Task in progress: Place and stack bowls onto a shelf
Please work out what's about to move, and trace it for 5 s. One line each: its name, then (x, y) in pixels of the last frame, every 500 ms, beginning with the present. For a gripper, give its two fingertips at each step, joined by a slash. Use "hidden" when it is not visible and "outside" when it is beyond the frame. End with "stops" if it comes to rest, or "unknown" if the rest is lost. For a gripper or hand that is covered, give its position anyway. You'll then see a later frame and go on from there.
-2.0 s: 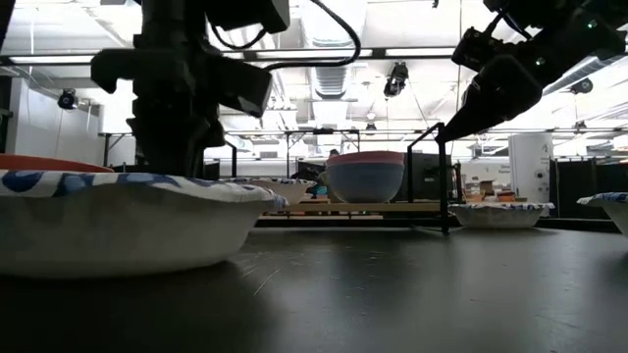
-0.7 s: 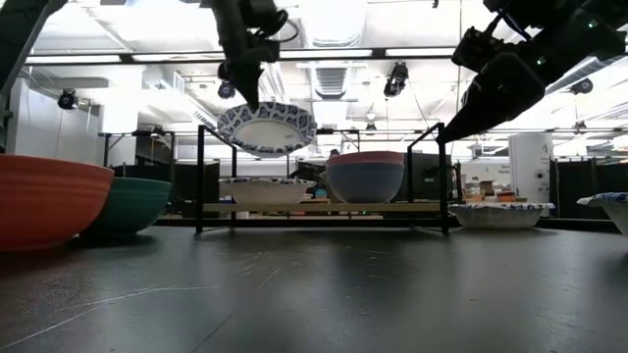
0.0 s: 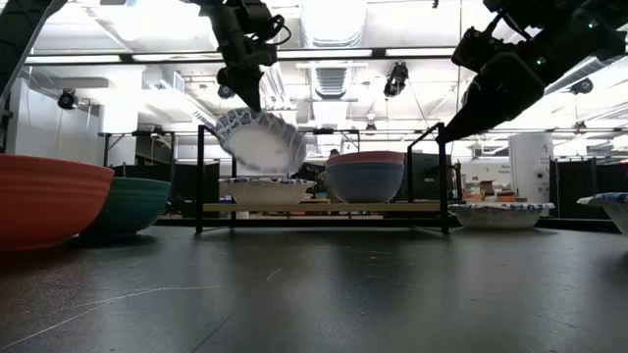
white paper bowl with blue pattern: (260, 142) (262, 177) (262, 177) (262, 177) (261, 177) (265, 182) (270, 186) stops
left gripper: (256, 113)/(260, 110) (256, 114)/(263, 110) (242, 152)/(246, 149) (237, 163)/(242, 162) (231, 153)/(234, 151) (252, 146)/(255, 144) (273, 140)/(277, 137) (243, 139)/(248, 136) (177, 142)/(185, 140) (137, 164)/(144, 161) (147, 193)/(145, 189)

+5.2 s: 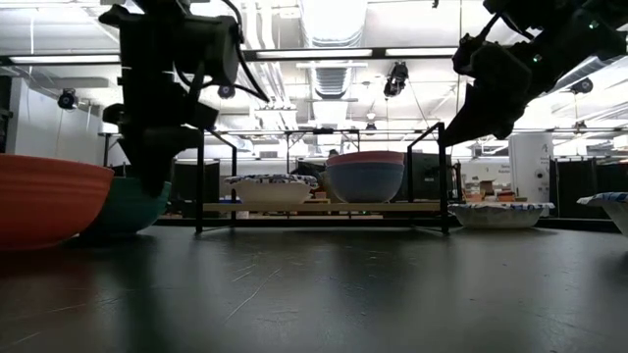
green bowl: (117, 206) (158, 181) (301, 91) (347, 106) (354, 131) (358, 142) (361, 151) (363, 158) stops
left gripper: (154, 198)/(148, 194) (166, 173)/(162, 169) (293, 85)/(294, 80) (348, 105)/(350, 100) (359, 125)/(362, 120) (343, 103)/(347, 96) (321, 72)/(326, 62) (302, 49)/(309, 36) (298, 53)/(305, 41) (294, 58)/(300, 46) (292, 60)/(298, 48)
right gripper: (443, 148)/(440, 143) (443, 148)/(440, 143) (446, 151)/(442, 146) (444, 150)/(441, 146) (444, 150)/(441, 145) (425, 134)/(421, 130) (401, 115)/(397, 110) (381, 101)/(377, 97) (378, 110)/(375, 106) (375, 120)/(372, 116) (372, 132)/(368, 127)

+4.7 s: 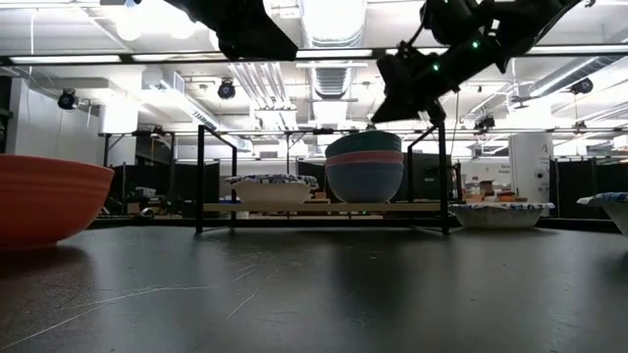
white paper bowl with blue pattern: (616, 212) (616, 212) (616, 212) (616, 212) (616, 212) (616, 212) (616, 212) (621, 209) (622, 209) (618, 212) (545, 207)
left gripper: (292, 60)/(298, 48) (292, 60)/(298, 48) (290, 64)/(296, 52) (281, 74)/(288, 61) (272, 85)/(280, 71) (264, 93)/(273, 78) (266, 93)/(274, 79) (266, 93)/(275, 79) (270, 101)/(280, 87) (277, 106)/(287, 93) (313, 107)/(323, 91)
right gripper: (374, 124)/(371, 120) (371, 132)/(367, 128) (369, 111)/(365, 106) (421, 126)/(416, 121) (473, 140)/(467, 137) (525, 154)/(514, 153) (585, 189)/(556, 191) (608, 213)/(577, 215) (613, 215)/(590, 215) (612, 212)/(599, 211) (534, 189)/(527, 186)

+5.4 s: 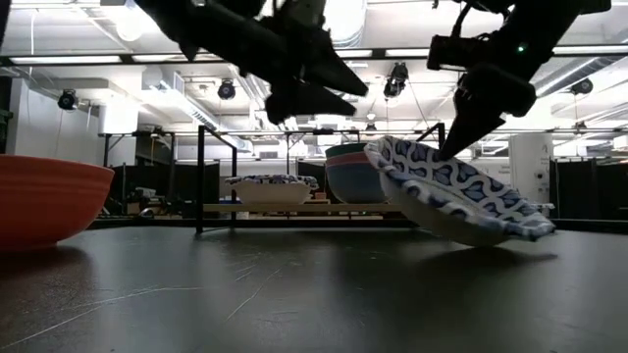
white paper bowl with blue pattern: (457, 193) (451, 192) (444, 190) (407, 156) (362, 114) (321, 87) (299, 126) (277, 165) (269, 181) stops
left gripper: (355, 112)/(368, 92) (365, 129)/(380, 111) (376, 146)/(393, 130) (353, 119)/(366, 107) (322, 83)/(330, 74) (294, 58)/(298, 53) (276, 82)/(283, 77) (258, 107)/(267, 102) (253, 130)/(261, 125) (256, 152)/(262, 148) (259, 174)/(263, 171)
right gripper: (443, 161)/(439, 158) (439, 159)/(435, 156) (436, 157)/(432, 154) (437, 121)/(433, 114) (438, 76)/(434, 64) (438, 42)/(434, 26) (437, 52)/(432, 37) (436, 63)/(431, 48) (436, 68)/(430, 53) stops

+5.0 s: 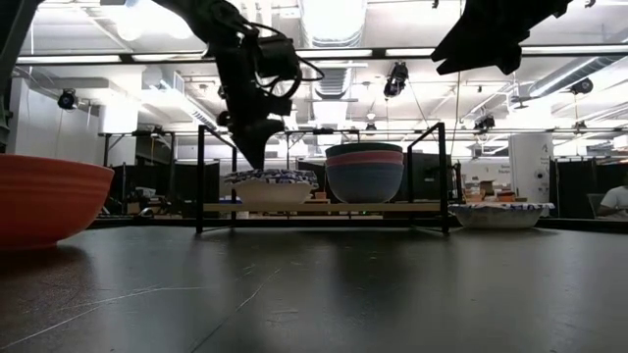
red bowl: (35, 201) (35, 201) (35, 201) (35, 201) (35, 201) (33, 201) (113, 169) (248, 117) (357, 80) (359, 106) (362, 132)
left gripper: (259, 174)/(263, 171) (264, 126)/(269, 123) (243, 91)/(250, 86) (175, 107)/(186, 98) (96, 154)/(108, 145) (67, 185)/(69, 178) (136, 163)/(133, 158) (251, 115)/(251, 110) (342, 78)/(345, 73) (342, 85)/(346, 80) (341, 91)/(346, 87)
right gripper: (438, 73)/(431, 58) (440, 79)/(432, 64) (459, 106)/(447, 95) (481, 134)/(468, 128) (481, 137)/(468, 131) (483, 141)/(470, 135) (489, 138)/(478, 132) (498, 132)/(489, 122) (502, 124)/(495, 112) (485, 112)/(478, 100) (469, 100)/(461, 88)

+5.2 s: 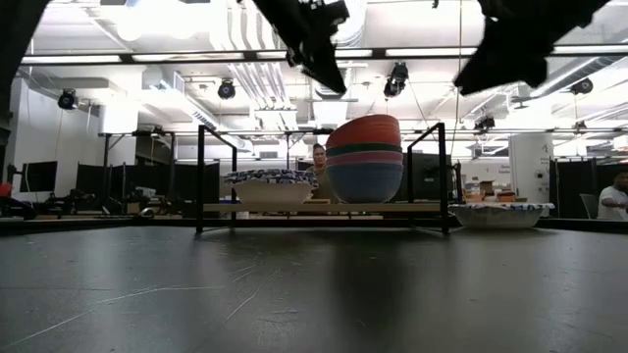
red bowl: (363, 142) (363, 143) (364, 150) (364, 156) stops
white paper bowl with blue pattern: (500, 215) (500, 215) (500, 215) (500, 215) (500, 215) (500, 215) (500, 215) (500, 215) (501, 204) (493, 165) (461, 85)
left gripper: (341, 94)/(346, 90) (339, 57)/(347, 48) (320, 36)/(325, 24) (305, 23)/(309, 8) (311, 41)/(316, 26) (313, 48)/(319, 32) (294, 53)/(299, 41) (258, 60)/(264, 52) (249, 58)/(255, 50) stops
right gripper: (462, 95)/(454, 83) (422, 83)/(416, 75) (404, 108)/(398, 101) (395, 126)/(391, 121) (425, 116)/(421, 112) (471, 144)/(465, 142) (507, 189)/(500, 187) (509, 215)/(505, 210) (507, 209)/(505, 204) (493, 164)/(495, 160) (456, 84)/(459, 80)

